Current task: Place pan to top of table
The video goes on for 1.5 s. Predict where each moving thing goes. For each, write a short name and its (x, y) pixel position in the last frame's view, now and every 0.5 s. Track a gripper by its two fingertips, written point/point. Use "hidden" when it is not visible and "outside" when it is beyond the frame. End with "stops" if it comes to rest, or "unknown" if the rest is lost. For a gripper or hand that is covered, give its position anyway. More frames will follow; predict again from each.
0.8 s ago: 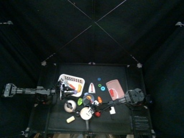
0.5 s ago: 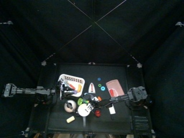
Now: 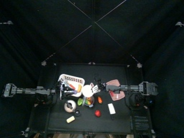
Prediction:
white pan with gray handle: (87, 92) (91, 78) (94, 73) (95, 73)
robot's right gripper: (92, 88)/(92, 88) (97, 74)/(97, 74) (99, 72)/(99, 72) (98, 72)/(100, 73)

